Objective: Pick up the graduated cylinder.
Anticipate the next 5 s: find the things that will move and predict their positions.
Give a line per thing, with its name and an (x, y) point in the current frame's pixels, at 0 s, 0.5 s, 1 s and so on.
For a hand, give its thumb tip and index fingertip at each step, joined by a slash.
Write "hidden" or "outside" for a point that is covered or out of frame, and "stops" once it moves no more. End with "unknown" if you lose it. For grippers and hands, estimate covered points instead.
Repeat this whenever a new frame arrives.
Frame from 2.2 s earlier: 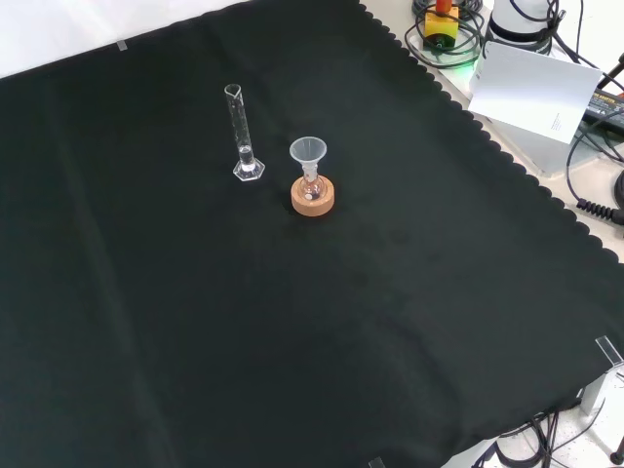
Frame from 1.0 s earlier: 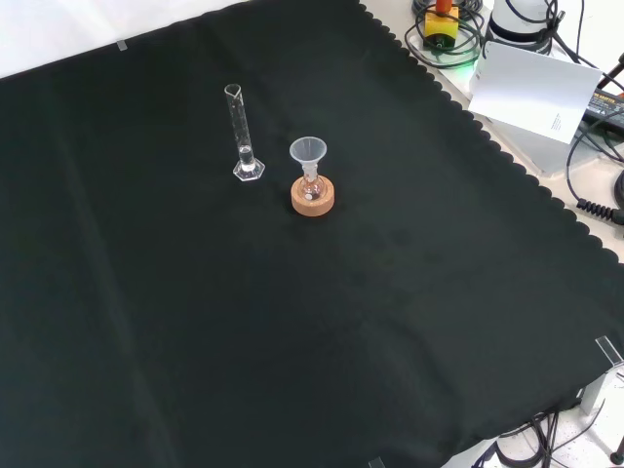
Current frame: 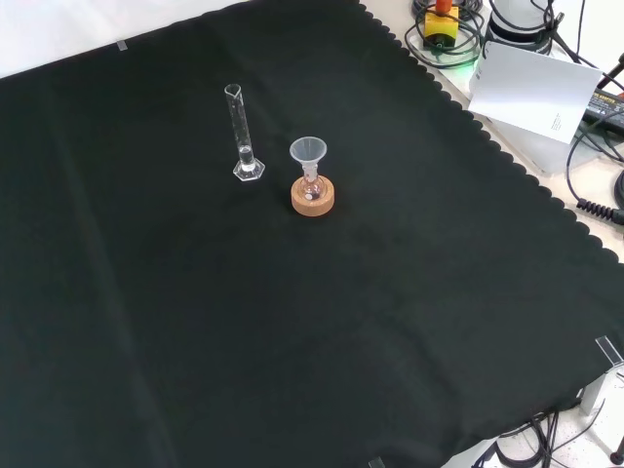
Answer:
white and black robot hand: outside (252, 46)/(194, 35) (249, 39)/(189, 24) (252, 43)/(190, 27) (258, 57)/(195, 43) (273, 86)/(211, 79) (275, 98)/(213, 93) (274, 115)/(214, 111) (271, 121)/(214, 118) (266, 124)/(210, 120) (264, 128)/(209, 126)

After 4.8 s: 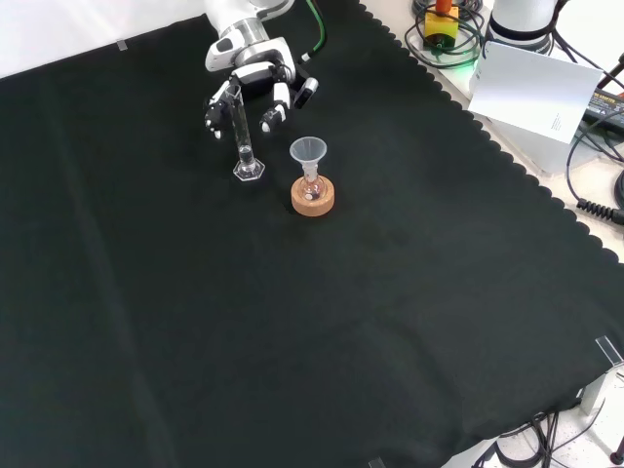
white and black robot hand: (265, 128)/(209, 125) (263, 129)/(210, 127) (261, 130)/(211, 130) (260, 131)/(212, 132) (259, 132)/(212, 133) (258, 135)/(212, 136) (254, 135)/(214, 137) stops

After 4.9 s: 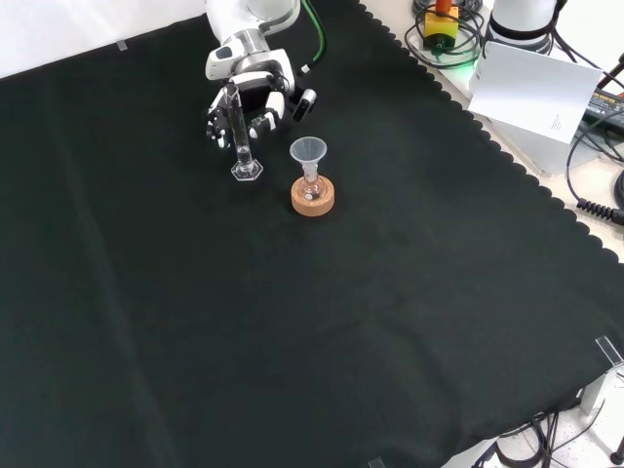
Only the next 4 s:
glass graduated cylinder: (240, 135) (240, 135) (240, 135) (240, 135) (243, 133) (246, 131) (241, 117) (245, 101) (250, 87)
white and black robot hand: (253, 134)/(214, 136) (254, 132)/(215, 135) (255, 130)/(214, 133) (256, 134)/(215, 137) (252, 134)/(222, 137) (252, 135)/(226, 137) (248, 121)/(220, 124) (252, 107)/(224, 110) (259, 94)/(231, 97)

